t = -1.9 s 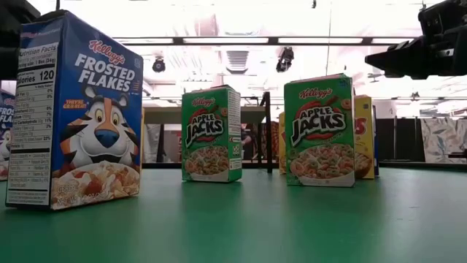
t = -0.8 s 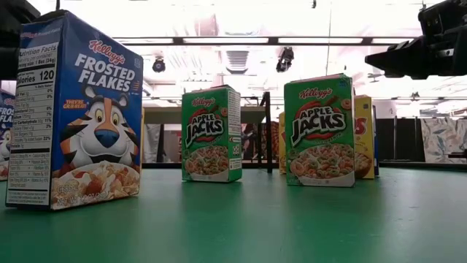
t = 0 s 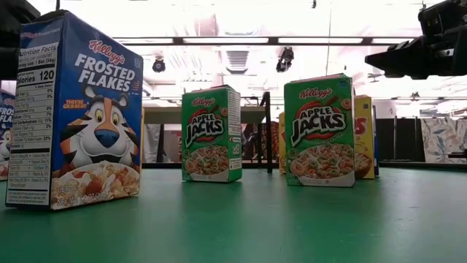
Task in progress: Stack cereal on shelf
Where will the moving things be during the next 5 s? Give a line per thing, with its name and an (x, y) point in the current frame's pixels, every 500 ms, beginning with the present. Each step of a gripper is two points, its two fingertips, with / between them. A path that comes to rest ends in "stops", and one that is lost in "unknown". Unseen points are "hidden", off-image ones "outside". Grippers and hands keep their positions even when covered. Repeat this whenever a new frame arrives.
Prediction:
robot's left gripper: (125, 66)/(125, 66) (125, 66)/(125, 66) (125, 66)/(125, 66) (125, 66)/(125, 66) (125, 66)/(125, 66) (125, 59)/(125, 59) (120, 27)/(120, 27) (121, 27)/(121, 27) (122, 21)/(122, 21) (122, 13)/(122, 13) outside
robot's right gripper: (364, 73)/(364, 73) (364, 73)/(364, 73) (364, 73)/(364, 73) (364, 73)/(364, 73) (364, 73)/(364, 73) (361, 55)/(361, 55) (349, 10)/(349, 11) outside (287, 7)/(287, 8) (262, 12)/(262, 12) (218, 12)/(218, 12)

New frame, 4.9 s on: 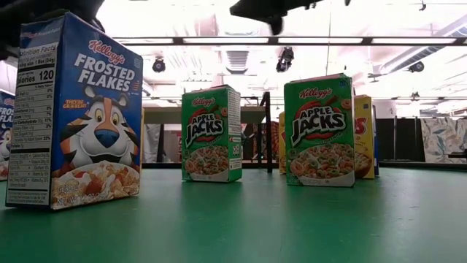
yellow Corn Pops cereal box: (298, 142) (298, 142) (298, 142) (298, 142) (298, 142) (298, 142) (298, 142) (297, 142) (297, 142) (296, 141) (294, 132)
robot's right gripper: (228, 11)/(228, 11) (201, 48)/(201, 48) (212, 63)/(212, 63) (212, 51)/(212, 51) (291, 59)/(292, 59) (287, 77)/(289, 79) (300, 105)/(304, 106) (295, 109)/(298, 110) (300, 112)/(303, 111) (303, 117)/(304, 116) (302, 111)/(303, 110)

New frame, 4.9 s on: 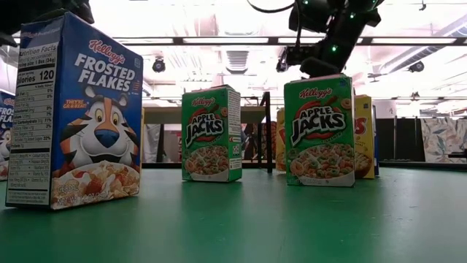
yellow Corn Pops cereal box: (295, 140) (287, 84) (250, 39) (218, 51) (202, 69) (194, 88) stops
robot's right gripper: (303, 114)/(304, 114) (294, 62)/(296, 64) (262, 18)/(265, 23) (226, 33)/(229, 35) (204, 59)/(207, 60) (200, 72)/(205, 72) (201, 51)/(207, 53) (194, 52)/(197, 53) (201, 63)/(203, 63) (206, 85)/(207, 85) (208, 83)/(208, 83)

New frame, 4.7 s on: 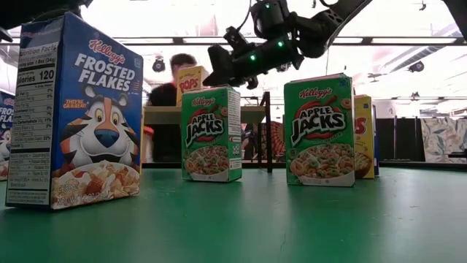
robot's right gripper: (206, 83)/(207, 84) (204, 80)/(204, 80) (197, 71)/(197, 71) (200, 84)/(200, 84) (202, 90)/(202, 90) (191, 99)/(191, 99) (189, 103)/(189, 103) (198, 100)/(198, 100) (203, 103)/(203, 103) (190, 100)/(190, 100) (189, 97)/(189, 97)

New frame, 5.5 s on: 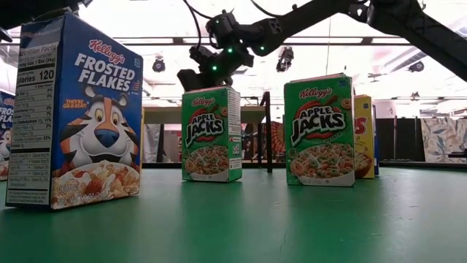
robot's left gripper: outside outside outside outside outside outside outside outside outside (133, 3)/(133, 3) (151, 20)/(151, 20)
robot's right gripper: (190, 95)/(190, 95) (189, 94)/(189, 94) (211, 89)/(211, 89) (214, 96)/(214, 96) (209, 93)/(209, 93) (210, 93)/(210, 93) (203, 100)/(203, 100) (199, 99)/(199, 99) (200, 91)/(200, 91) (204, 66)/(204, 66) (222, 51)/(222, 51)

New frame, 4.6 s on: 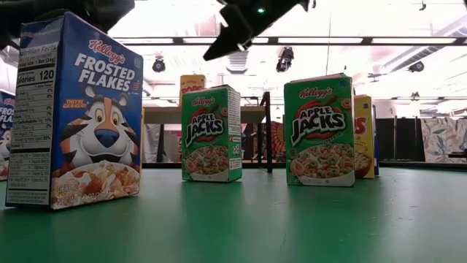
blue Frosted Flakes cereal box: (4, 135) (4, 135) (4, 135) (4, 135) (4, 135) (4, 135) (3, 135) (3, 135) (3, 132) (4, 123) (4, 118)
robot's left gripper: (137, 7)/(137, 7) (150, 32)/(150, 32) (106, 58)/(106, 58) (43, 64)/(50, 61) outside/(29, 80) outside/(8, 97) outside/(5, 102) outside/(3, 104) outside/(2, 104) outside/(2, 102) (19, 64)/(36, 62)
robot's right gripper: (208, 61)/(208, 61) (225, 46)/(225, 46) (232, 49)/(232, 49) (234, 55)/(234, 55) (236, 59)/(236, 59) stops

